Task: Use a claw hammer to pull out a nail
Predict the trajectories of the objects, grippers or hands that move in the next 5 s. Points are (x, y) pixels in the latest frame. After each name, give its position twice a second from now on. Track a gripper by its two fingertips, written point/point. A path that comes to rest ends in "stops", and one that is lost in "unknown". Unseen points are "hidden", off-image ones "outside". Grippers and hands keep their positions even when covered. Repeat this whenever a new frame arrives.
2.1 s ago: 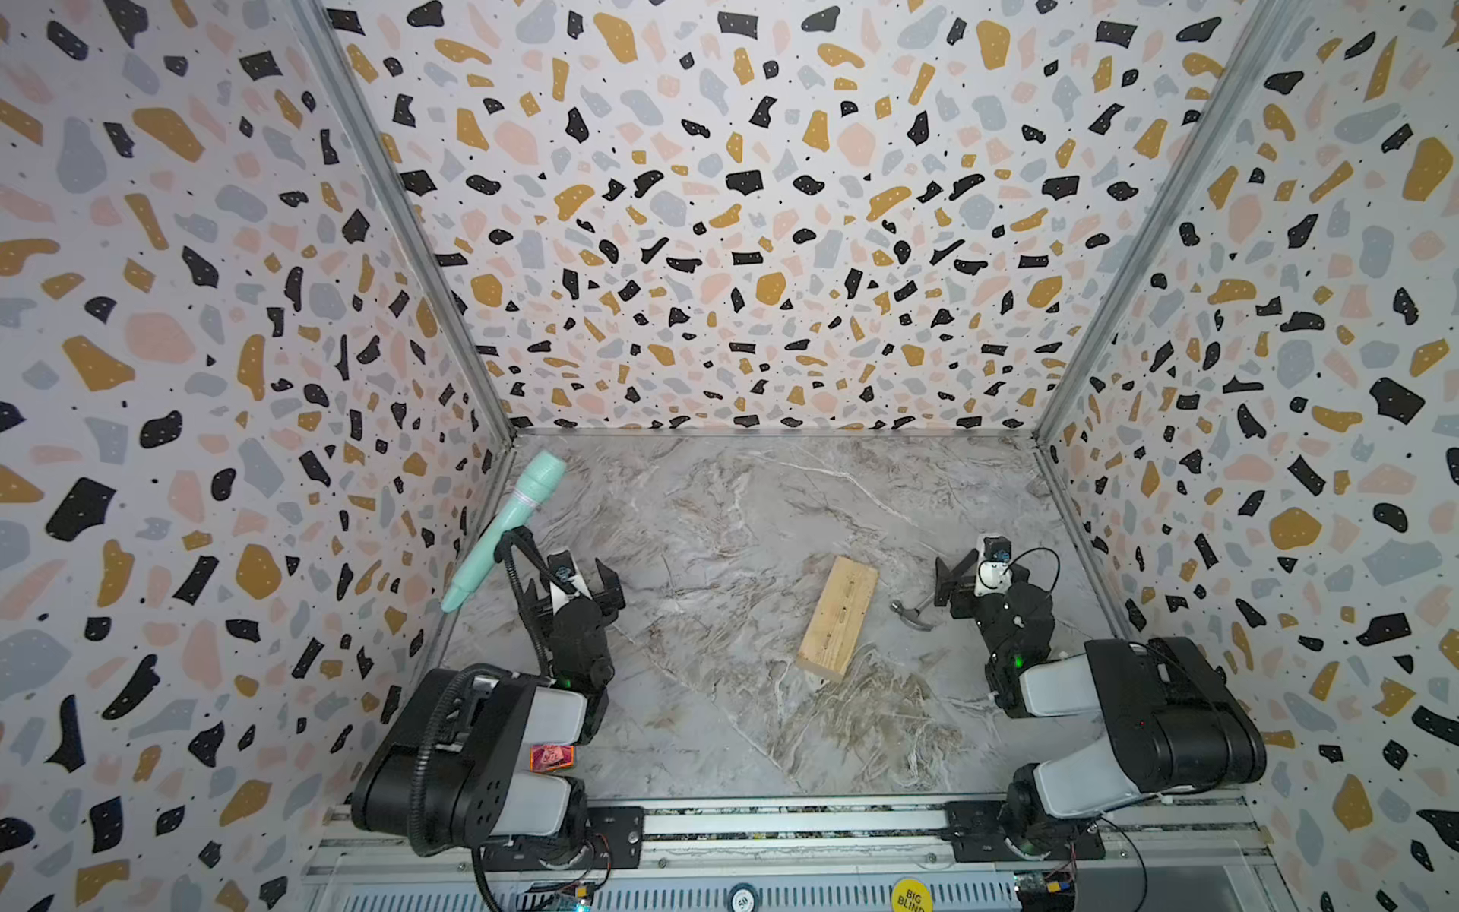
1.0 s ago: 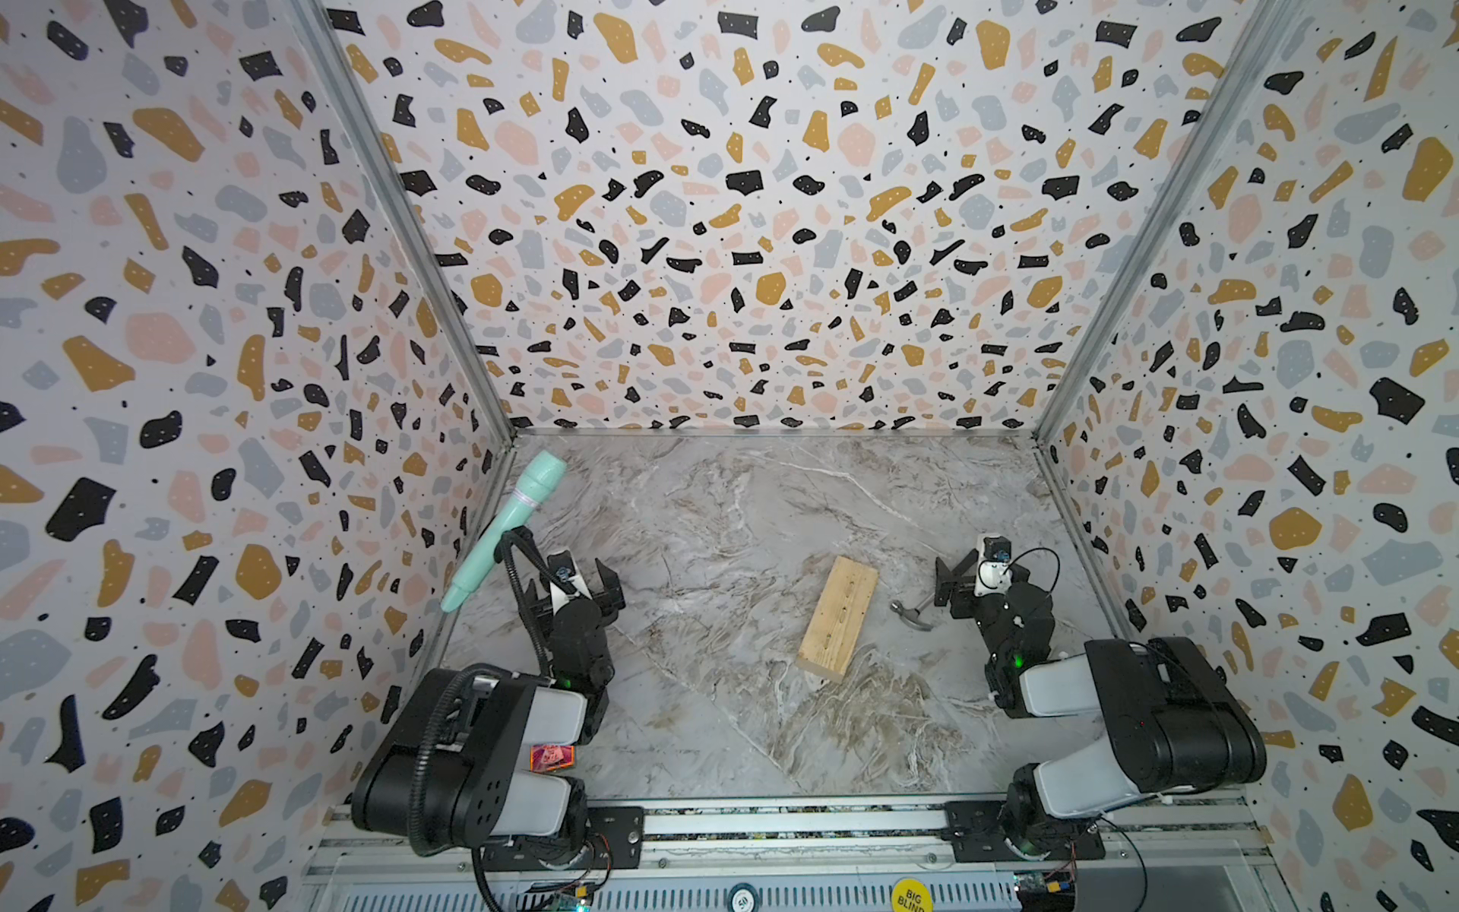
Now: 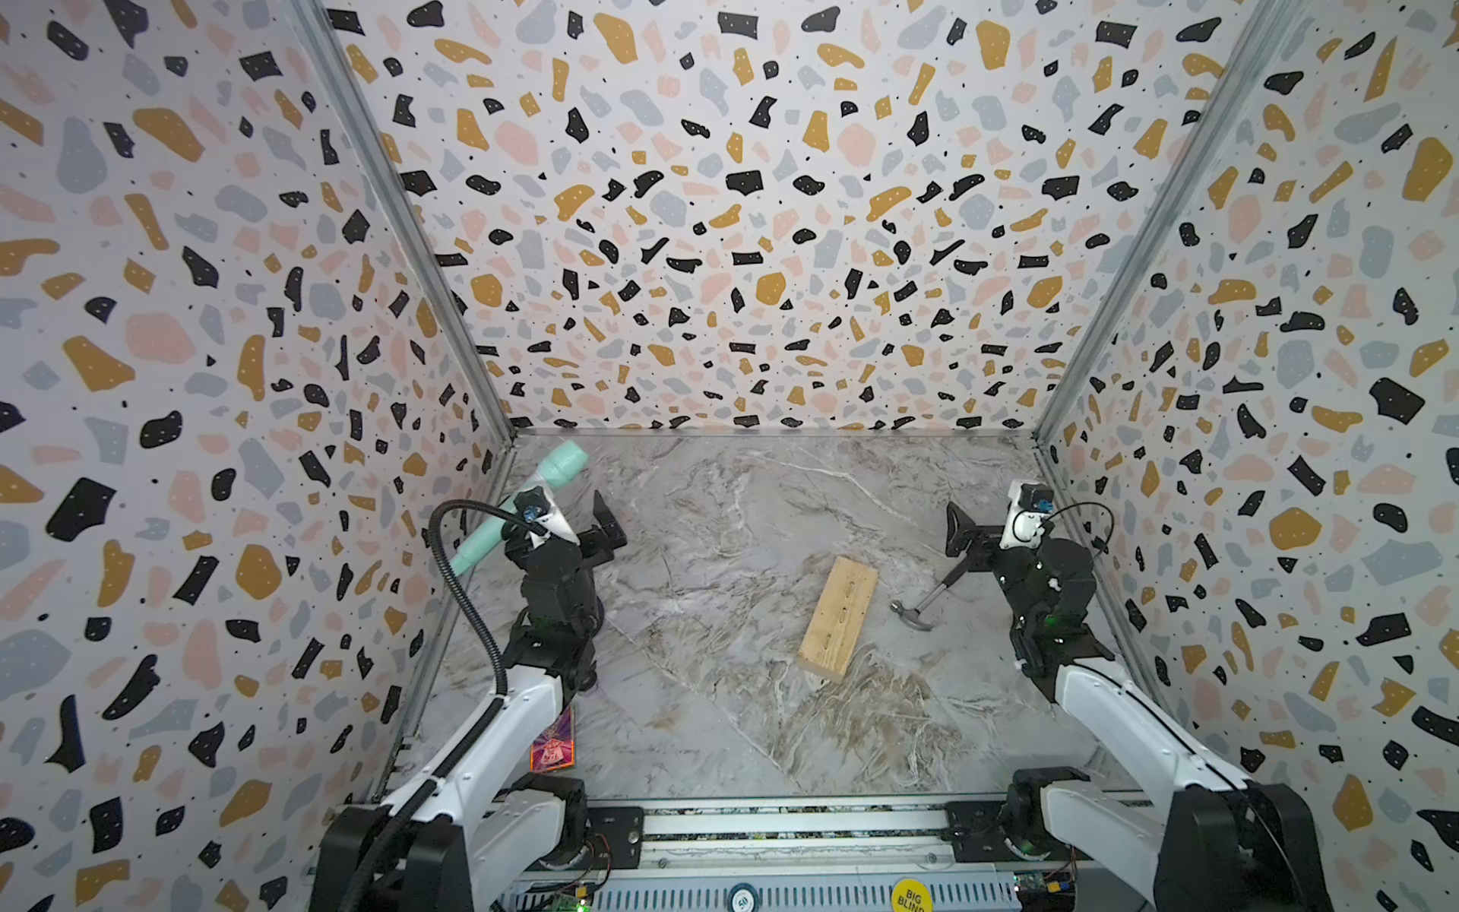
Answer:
claw hammer with black handle: (941, 586) hidden hidden (941, 586) (941, 586) (941, 585) (940, 584) (948, 540) (955, 488) (938, 474) (891, 488)
mint green microphone: (518, 508) (757, 575) (792, 577) (814, 579) stops
black microphone stand: (549, 604) (677, 588) (707, 587) (725, 586) stops
left gripper: (538, 502)/(597, 490) (709, 547)/(752, 529) (722, 539)/(758, 522) (734, 535)/(768, 521) (770, 545)/(806, 538) (815, 555)/(849, 552) (819, 551)/(852, 547) (837, 546)/(869, 544) (858, 537)/(891, 538) (864, 519)/(897, 521) (839, 501)/(868, 499)
right gripper: (948, 502)/(999, 515) (832, 563)/(875, 570) (814, 563)/(850, 570) (823, 546)/(854, 548) (886, 532)/(915, 530) (937, 551)/(958, 555) (937, 555)/(954, 562) (936, 529)/(949, 531) (930, 474)/(941, 477) (915, 439)/(925, 450) (898, 453)/(911, 455)

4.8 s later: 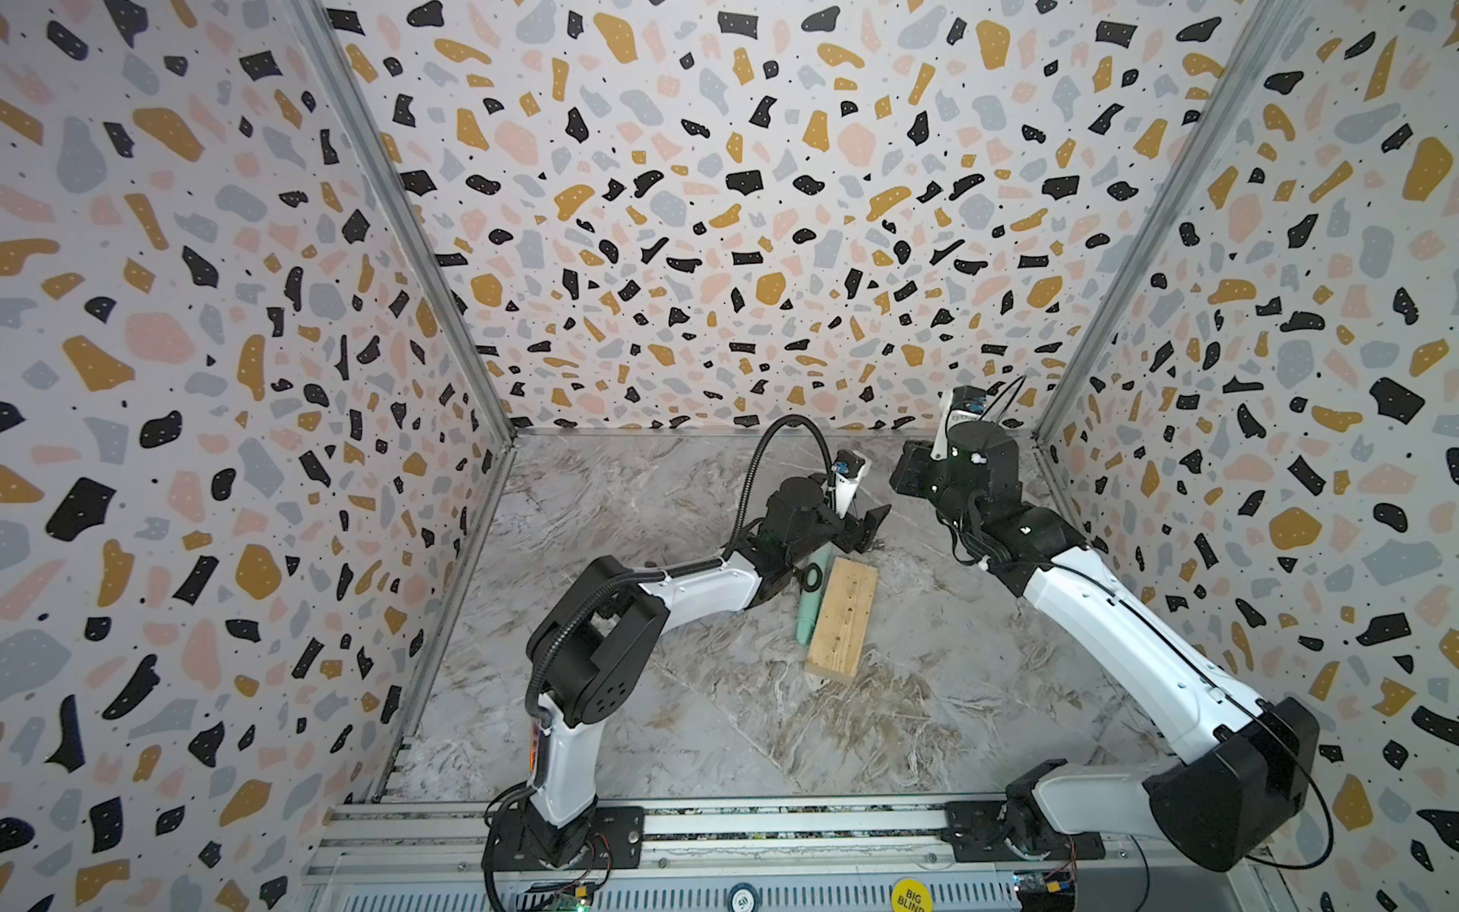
claw hammer with black handle: (919, 474) (850, 508) (850, 508) (850, 508) (857, 503) (867, 451) (860, 439) (843, 467) (829, 479) (814, 479) (791, 486)
left gripper: (862, 504)/(891, 506) (805, 497)/(832, 488) (781, 511)/(812, 501) (772, 519)/(804, 507) (776, 527)/(807, 517) (805, 520)/(836, 518) (814, 492)/(845, 512) (807, 422)/(832, 455) (813, 390)/(825, 410) (807, 392)/(814, 404) (796, 401)/(800, 413)
right gripper: (903, 447)/(914, 454) (891, 463)/(905, 456) (848, 474)/(867, 481) (832, 492)/(851, 495) (840, 499)/(856, 499) (857, 461)/(870, 458) (854, 454)/(866, 448) (840, 478)/(849, 470) (827, 491)/(833, 480) (814, 490)/(821, 479) (780, 481)/(800, 454)

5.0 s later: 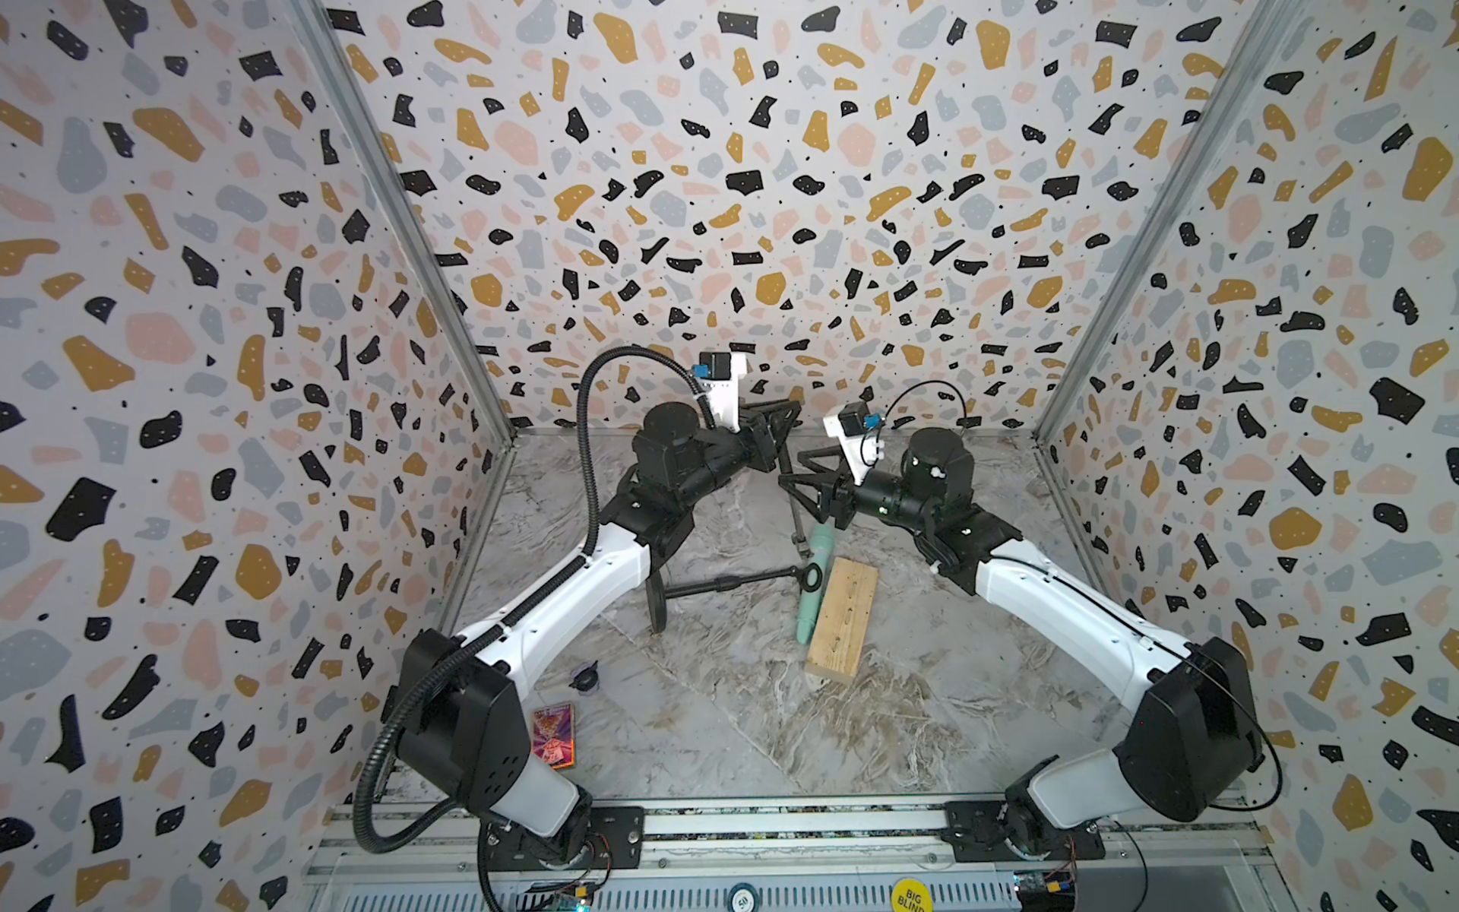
claw hammer with black handle: (791, 486) (798, 486) (811, 487) (850, 495) (903, 502) (894, 508) (897, 505) (899, 503) (900, 502) (895, 503) (879, 509)
left gripper: (796, 401)/(800, 413) (787, 404)/(791, 417) (767, 404)/(787, 406) (732, 426)/(773, 429) (793, 609)/(805, 622) (812, 645)/(823, 661) (839, 657)/(852, 673) (848, 657)/(860, 672) (852, 657)/(863, 671) (861, 655)/(870, 668) (857, 627)/(863, 638)
right gripper: (780, 481)/(800, 454) (773, 477)/(798, 458) (793, 475)/(812, 467) (837, 481)/(853, 479) (891, 481)/(905, 481) (878, 492)/(894, 490) (881, 489)/(897, 487) (883, 485)/(899, 483) (884, 482)/(900, 481) (879, 483)/(895, 482) (864, 491)/(879, 489)

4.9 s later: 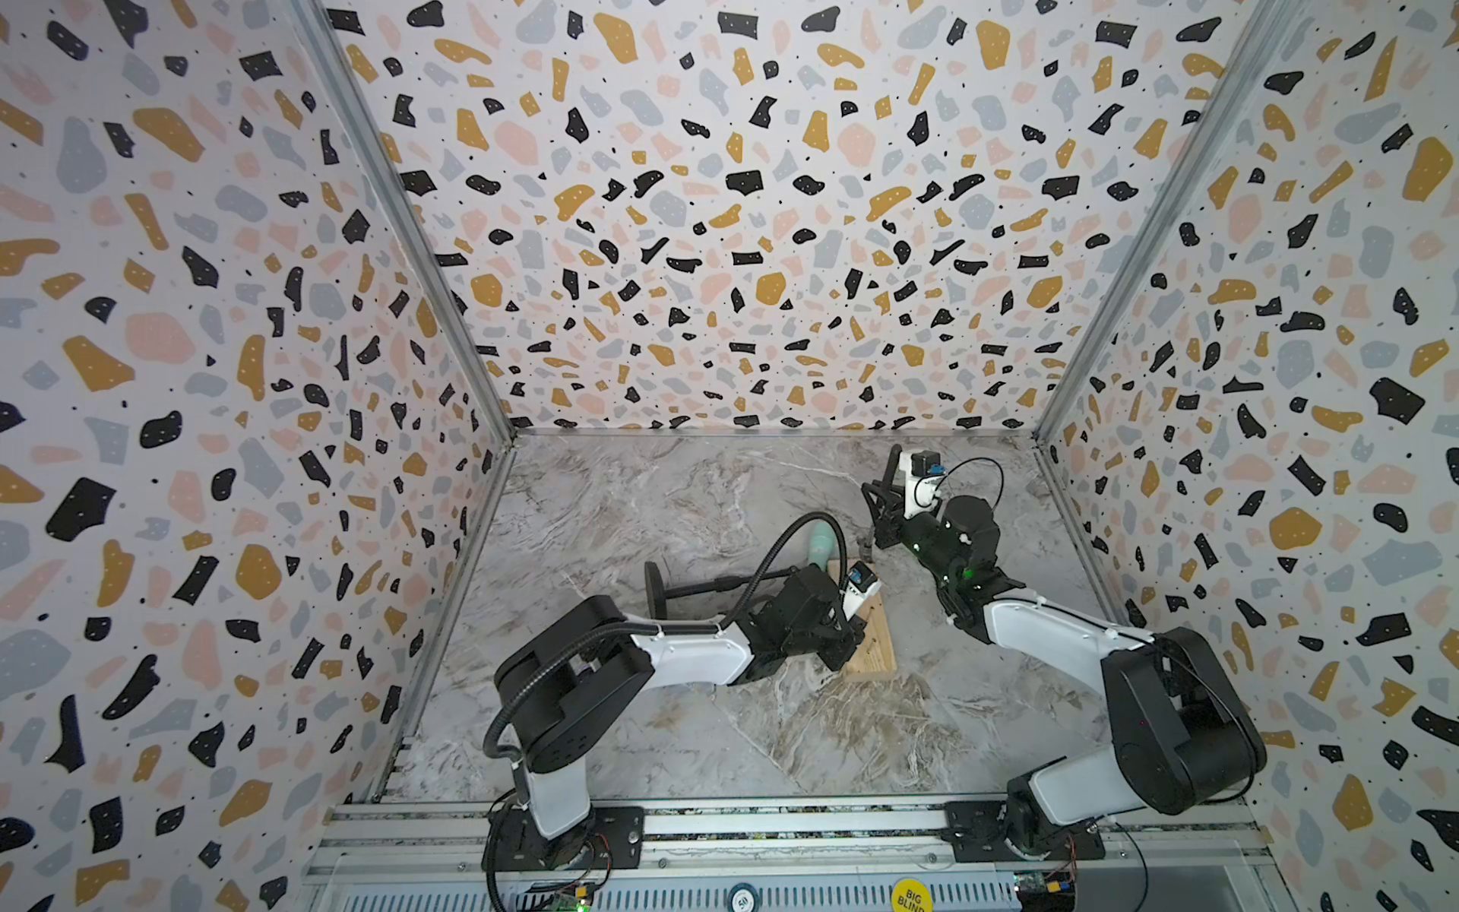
claw hammer with black handle: (880, 508) (877, 515) (873, 524) (869, 534) (867, 535) (870, 534) (869, 537) (868, 539) (869, 542) (869, 535) (867, 528)
right gripper: (864, 490)/(880, 488) (861, 497)/(877, 494) (858, 505)/(874, 503) (854, 514)/(870, 512) (853, 515)/(869, 513) (855, 514)/(871, 512) (852, 518)/(869, 515) (849, 525)/(868, 520) (852, 528)/(870, 524) (853, 521)/(869, 517) (851, 516)/(867, 511)

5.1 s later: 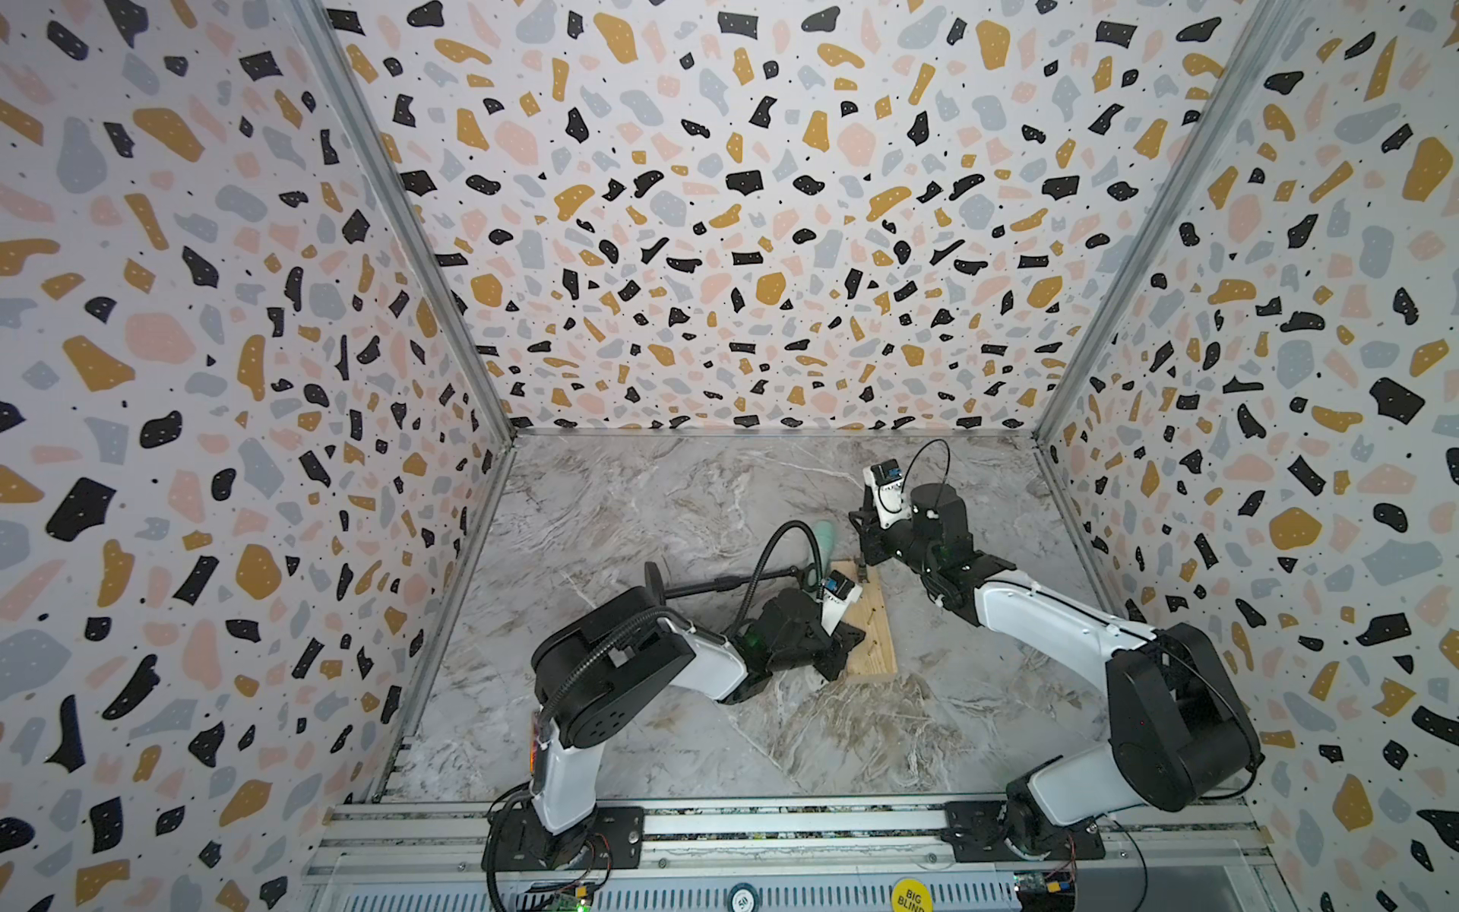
left gripper: (859, 627)/(866, 636) (859, 627)/(866, 636) (859, 627)/(866, 636) (861, 625)/(868, 634) (862, 625)/(869, 634) (843, 619)/(863, 622) (820, 610)/(851, 610) (818, 599)/(850, 597) (840, 582)/(866, 587) (851, 575)/(874, 584) (853, 575)/(875, 584)

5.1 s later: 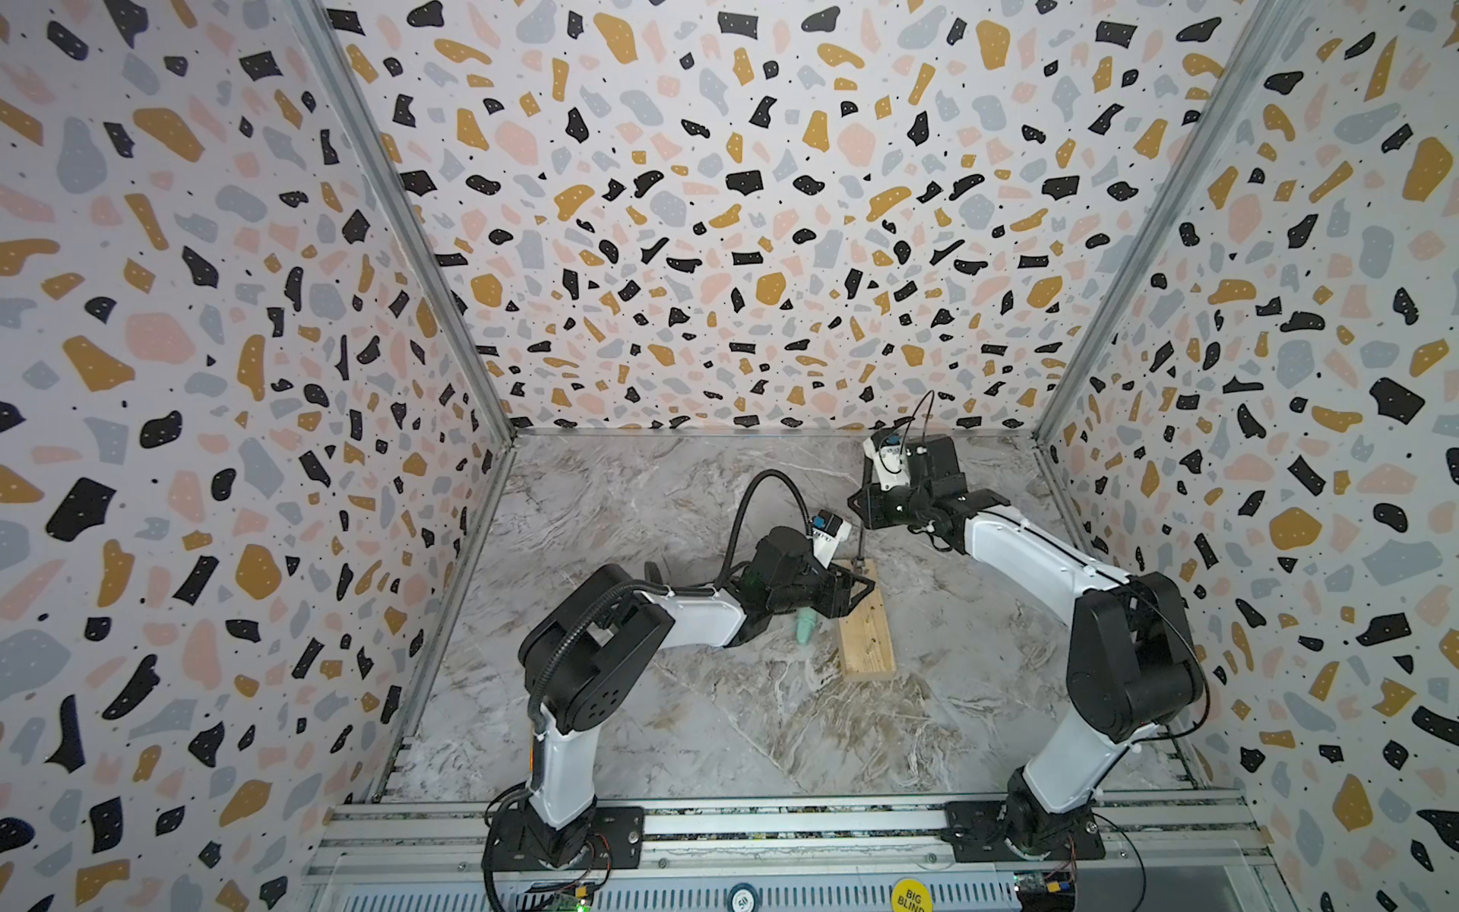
left gripper: (853, 575)/(875, 584) (857, 565)/(878, 575) (855, 574)/(871, 586) (857, 568)/(875, 579) (859, 570)/(873, 577) (862, 570)/(869, 577) (863, 564)/(870, 571) (845, 580)/(852, 587) (793, 647)/(800, 654) (778, 716)/(785, 724) (768, 714)/(777, 730)

